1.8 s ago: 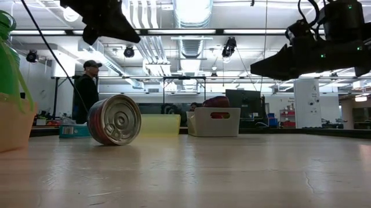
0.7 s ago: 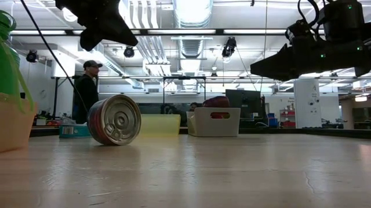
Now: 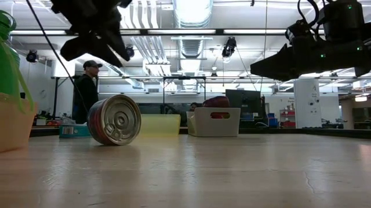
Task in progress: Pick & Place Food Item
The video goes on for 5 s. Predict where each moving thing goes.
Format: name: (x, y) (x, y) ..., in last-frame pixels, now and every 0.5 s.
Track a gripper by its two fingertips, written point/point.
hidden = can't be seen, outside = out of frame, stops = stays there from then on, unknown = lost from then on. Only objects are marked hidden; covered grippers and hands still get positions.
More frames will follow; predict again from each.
red can with silver pull-tab lid: (114, 120) (114, 120) (114, 120) (114, 120) (114, 120) (126, 113) (157, 59) (165, 81) (165, 94) (166, 107) (166, 117)
robot's left gripper: (122, 67)/(128, 61) (109, 74)/(134, 65) (103, 93)/(127, 89) (101, 124)/(126, 120) (110, 126)/(124, 123) (122, 118)/(136, 115) (154, 61)/(166, 58) (163, 82)/(172, 79) (162, 98)/(170, 94) (164, 108)/(173, 105) (165, 117)/(176, 114)

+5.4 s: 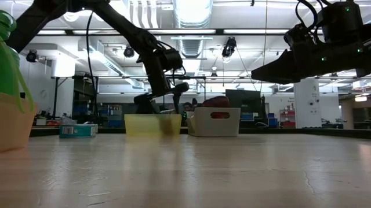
teal tuna can: (76, 131) (76, 131) (76, 131) (76, 131) (82, 131) (112, 132) (128, 133) (134, 133) stops
robot's left gripper: (161, 119)/(178, 114) (156, 99)/(174, 93) (132, 78)/(153, 78) (95, 106)/(118, 111) (84, 128)/(109, 131) (117, 129)/(142, 125) (134, 127)/(156, 113) (151, 120)/(169, 106) (112, 119)/(134, 113) (111, 133)/(129, 125) (113, 127)/(124, 116)

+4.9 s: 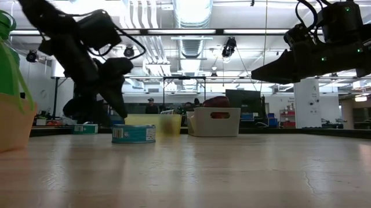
robot's left gripper: (112, 128)/(125, 118) (118, 126)/(126, 114) (117, 127)/(122, 114) (118, 127)/(123, 116) (121, 126)/(125, 115) (119, 135)/(126, 126) (118, 129)/(123, 119) (112, 129)/(118, 120) stops

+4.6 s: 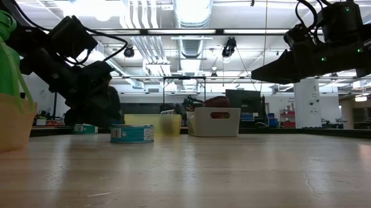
robot's left gripper: (112, 129)/(119, 120) (112, 129)/(119, 120) (112, 129)/(119, 120) (113, 128)/(120, 118) (113, 128)/(120, 119) (114, 128)/(120, 118) (114, 127)/(122, 117) (115, 127)/(122, 116) (116, 135)/(124, 125) (128, 128)/(136, 116) (128, 132)/(137, 120)
robot's right gripper: (251, 74)/(251, 78) (251, 74)/(251, 78) (249, 64)/(248, 76) (242, 88)/(242, 97) (199, 111)/(201, 111) (174, 111)/(176, 112) (152, 124)/(158, 124) (147, 124)/(154, 124) (145, 131)/(153, 131) (141, 129)/(149, 129) (140, 130)/(148, 130)

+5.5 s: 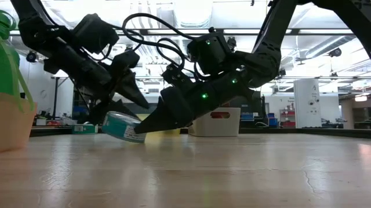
teal tuna can: (125, 127) (130, 117) (119, 117) (106, 130) (105, 133) (104, 134) (105, 134) (106, 134) (106, 129) (109, 128) (127, 133)
robot's left gripper: (139, 122)/(148, 108) (152, 104)/(159, 87) (155, 99)/(162, 82) (156, 97)/(162, 79) (145, 98)/(152, 81) (80, 108)/(90, 93) (83, 129)/(95, 113) (82, 143)/(95, 127) (84, 140)/(97, 124) (89, 136)/(101, 120) (102, 126)/(112, 108)
robot's right gripper: (138, 127)/(147, 126) (138, 127)/(148, 126) (131, 116)/(143, 117) (126, 102)/(140, 105) (128, 115)/(139, 117) (121, 113)/(132, 115) (122, 124)/(133, 126) (116, 139)/(128, 139) (116, 126)/(127, 126) (116, 111)/(126, 112) (113, 106)/(123, 109)

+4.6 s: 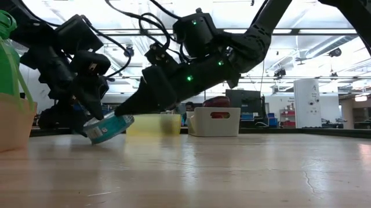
teal tuna can: (109, 128) (131, 134) (136, 136) (136, 136) (133, 136) (137, 135) (141, 135) stops
robot's left gripper: (91, 135)/(103, 118) (101, 127)/(111, 109) (101, 125)/(108, 114) (108, 117)/(108, 117) (113, 126)/(113, 126) (119, 126)/(119, 126) (136, 120)/(136, 120) (128, 112)/(128, 112) (121, 120)/(121, 120) (119, 123)/(119, 123) (123, 126)/(123, 126)
robot's right gripper: (115, 109)/(126, 111) (114, 107)/(124, 110) (146, 97)/(151, 95) (165, 113)/(168, 115) (158, 133)/(160, 134) (156, 132)/(157, 133) (158, 138)/(162, 135) stops

